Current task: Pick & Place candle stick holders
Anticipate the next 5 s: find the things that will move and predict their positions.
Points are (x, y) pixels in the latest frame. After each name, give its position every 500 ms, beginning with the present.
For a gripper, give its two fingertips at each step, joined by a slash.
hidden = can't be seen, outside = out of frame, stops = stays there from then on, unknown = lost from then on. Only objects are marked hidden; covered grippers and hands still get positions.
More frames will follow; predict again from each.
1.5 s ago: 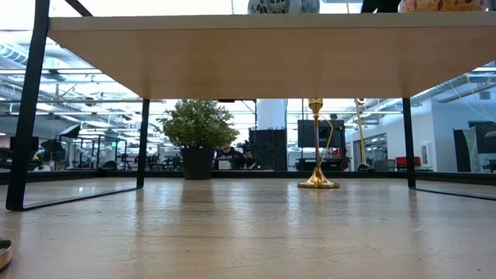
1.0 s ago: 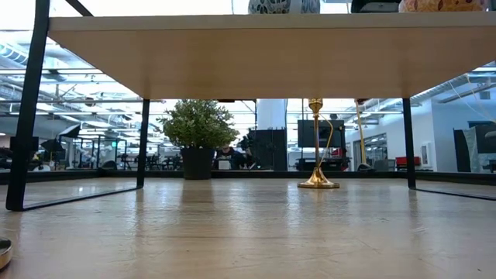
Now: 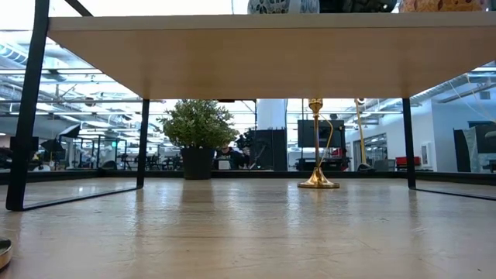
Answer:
right gripper: (312, 74)/(346, 74) (308, 78)/(341, 78) (304, 81)/(337, 81) (303, 90)/(332, 92) (307, 102)/(326, 107) (310, 112)/(321, 119) (311, 113)/(316, 117) (310, 114)/(312, 115) (310, 114)/(312, 115) (310, 115)/(312, 116) (305, 108)/(309, 109)

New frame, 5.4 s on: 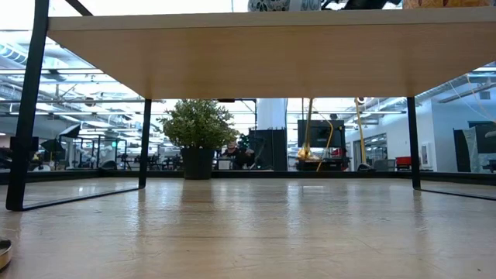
tall gold candlestick holder: (308, 119) (301, 76) hidden hidden hidden hidden hidden hidden hidden hidden hidden
right gripper: (306, 87)/(311, 88) (301, 48)/(306, 50) outside outside outside outside outside outside outside outside outside

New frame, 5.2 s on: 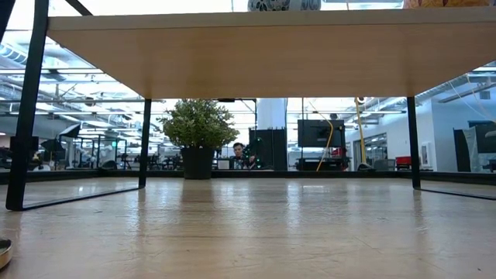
tall gold candlestick holder: hidden hidden hidden hidden (187, 0) (195, 4) (214, 16) hidden hidden hidden hidden
left gripper: outside outside outside outside outside outside outside (225, 23)/(231, 23) (215, 25)/(221, 25) (199, 25)/(206, 25) (190, 25)/(196, 25)

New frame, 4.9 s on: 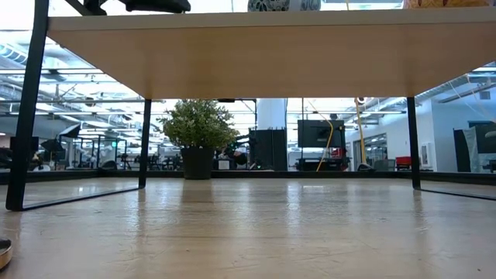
left gripper: (191, 25)/(197, 25) (185, 28)/(191, 28) (182, 30)/(189, 30) (184, 31)/(190, 31) (182, 32)/(189, 32) (179, 33)/(189, 33) (175, 33)/(195, 33) (161, 29)/(200, 29) (96, 22)/(164, 17) outside outside

